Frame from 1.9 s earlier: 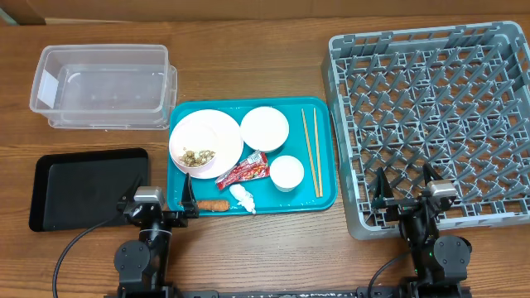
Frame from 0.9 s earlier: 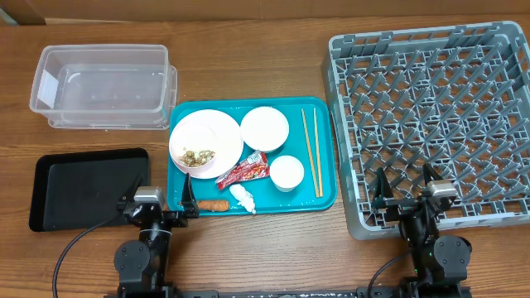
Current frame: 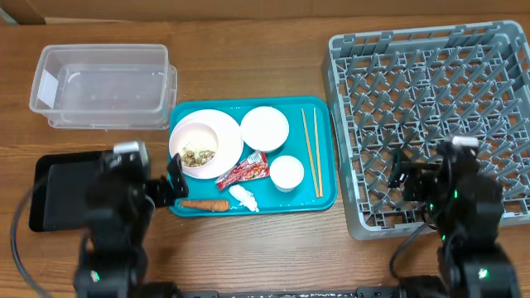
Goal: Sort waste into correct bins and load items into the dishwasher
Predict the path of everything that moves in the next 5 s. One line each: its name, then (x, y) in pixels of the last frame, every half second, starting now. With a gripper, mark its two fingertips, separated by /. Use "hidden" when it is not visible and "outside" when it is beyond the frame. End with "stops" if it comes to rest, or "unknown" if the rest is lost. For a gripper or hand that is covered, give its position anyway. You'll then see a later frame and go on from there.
pink bowl: (194, 146) (194, 146) (194, 146) (194, 146) (187, 143) (142, 157) (129, 179) (135, 171) (127, 164) (127, 149) (155, 141)
rice and food scraps: (196, 156) (196, 156) (196, 156) (196, 156) (188, 152) (140, 165) (124, 192) (133, 194) stops
black tray: (89, 190) (89, 190) (89, 190) (89, 190) (89, 190) (89, 190) (93, 189) (106, 189) stops
robot's left gripper: (132, 162)/(178, 156) (143, 139)/(187, 129) (197, 141)/(228, 137) (216, 143)/(224, 142) (213, 139)/(213, 139) (154, 146)/(155, 146) (139, 165)/(139, 165) (126, 160)/(126, 160) (111, 154)/(110, 154) (110, 151)/(110, 151) (164, 114)/(164, 114)
robot's right gripper: (395, 149)/(442, 151) (385, 146)/(431, 148) (385, 147)/(430, 149) (385, 148)/(430, 151) (385, 149)/(430, 151) (385, 148)/(430, 150) (385, 149)/(430, 151) (385, 150)/(430, 152) (384, 154)/(429, 157) stops

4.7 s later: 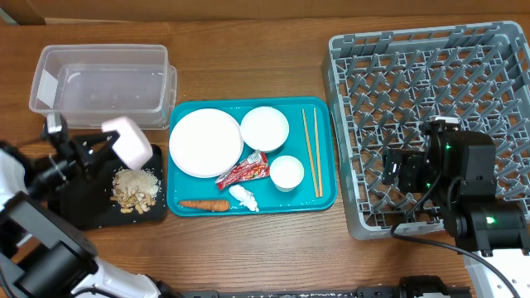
pink bowl: (128, 142) (173, 140) (207, 139) stops
white cup: (287, 173) (287, 173) (287, 173) (287, 173) (287, 173) (291, 168) (322, 102) (344, 119) (348, 121) (366, 114) (452, 113)
robot's left gripper: (118, 133)/(118, 133) (201, 123)/(202, 123) (226, 140)/(227, 140) (236, 126)/(256, 125) (263, 164)/(281, 167) (276, 164)/(276, 164) (306, 108)/(306, 107) (326, 122)/(326, 122) (328, 123)/(328, 123) (286, 137)/(303, 134) (209, 113)/(232, 110)
robot's right gripper: (384, 155)/(429, 157) (384, 155)/(429, 158) (384, 157)/(429, 159) (384, 157)/(429, 160) (384, 160)/(429, 162) (413, 149)/(461, 163) (350, 131)/(360, 114) (352, 135)/(356, 113) (350, 133)/(352, 118) (354, 121)/(367, 118) (484, 127)/(512, 143)

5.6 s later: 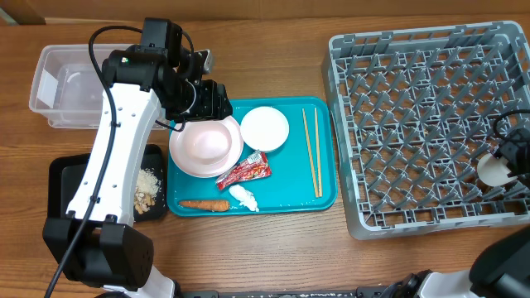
white bowl: (264, 129) (264, 129) (264, 129) (265, 129) (266, 129) (316, 82) hidden hidden hidden hidden hidden
robot's left gripper: (207, 114)/(231, 111) (206, 114)/(233, 111) (186, 125)/(218, 119) (104, 148)/(147, 121) (104, 148)/(147, 121) (104, 147)/(147, 120) (107, 142)/(149, 114) (106, 135)/(148, 107) stops
robot's right gripper: (498, 156)/(521, 176) (491, 149)/(518, 175) (393, 96)/(420, 106) (277, 125)/(303, 119) (288, 133)/(292, 132) (314, 105)/(314, 105) (515, 45)/(515, 45) outside outside outside (463, 86)/(490, 92)

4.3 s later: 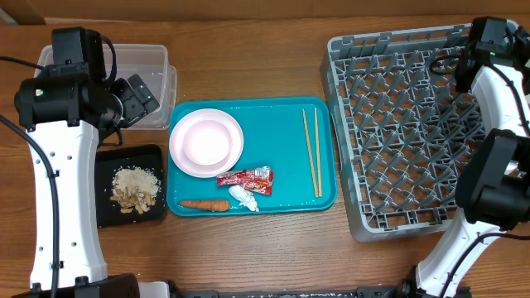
pink bowl: (207, 142) (207, 142) (207, 142) (207, 142) (207, 142) (207, 142) (207, 142) (212, 144) (239, 132) (347, 72) (467, 30)
pale pink plate: (206, 143) (206, 143) (206, 143) (206, 143) (206, 143) (206, 143) (206, 143) (209, 144) (226, 140) (245, 132) (245, 132)
robot's left gripper: (107, 132)/(147, 103) (107, 132)/(147, 103) (107, 132)/(147, 103) (108, 137)/(148, 108) (108, 137)/(148, 108) (103, 139)/(145, 111) (62, 165)/(99, 129) stops
robot's right gripper: outside (480, 81)/(496, 85) (433, 105)/(442, 107) (380, 152)/(384, 153) (353, 166)/(357, 166) (335, 100)/(360, 101) (232, 130)/(249, 123) (233, 150)/(240, 148) (265, 137)/(265, 137) (350, 65)/(350, 66) (514, 53)/(514, 53)

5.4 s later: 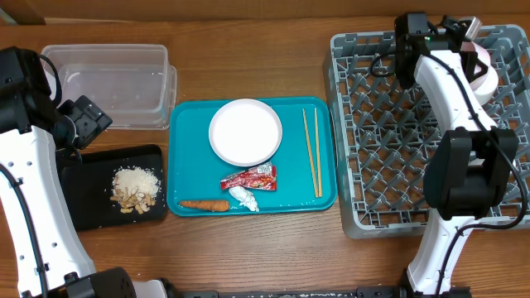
pink bowl: (470, 61) (454, 73) (424, 92) (422, 94) (421, 96) (421, 96) hidden (421, 96) stops
pale pink plate: (245, 132) (245, 132) (245, 132) (245, 132) (245, 132) (246, 133) (349, 65) (391, 72) (371, 77) (380, 82) (384, 85)
robot's right gripper: (487, 74)/(487, 74) (469, 83)/(469, 83) (421, 120)/(436, 120) (358, 71)/(391, 76) (269, 123)/(295, 120) (280, 135)/(281, 135) (383, 48)/(383, 48) (418, 84)/(419, 84) (353, 103)/(374, 105) (300, 102)/(330, 103) (291, 158)/(313, 158)

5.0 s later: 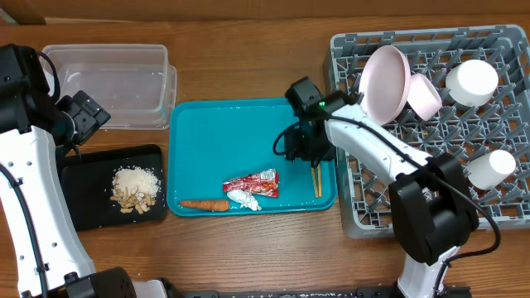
wooden chopstick: (310, 153) (302, 154) (310, 135) (359, 143) (349, 151) stops
wooden chopstick: (318, 152) (318, 152) (318, 152) (318, 152) (318, 152) (318, 152) (315, 150) (321, 140) (363, 139) (353, 154) (353, 154)
robot's left gripper: (63, 158)/(99, 121) (63, 159)/(99, 122) (63, 159)/(99, 122) (63, 159)/(99, 122) (63, 159)/(99, 122) (63, 159)/(99, 122) (63, 159)/(100, 122) (65, 159)/(101, 122) (104, 138)/(144, 109) (194, 122)/(238, 117) (247, 156)/(280, 175)
robot's right gripper: (291, 158)/(313, 158) (303, 168)/(306, 168) (316, 142)/(316, 142) (364, 160)/(364, 159) (312, 116)/(336, 113) (307, 162)/(329, 160) (316, 167)/(319, 167) (321, 132)/(322, 132) (366, 150)/(366, 150) (362, 130)/(381, 129) (425, 117)/(450, 127)

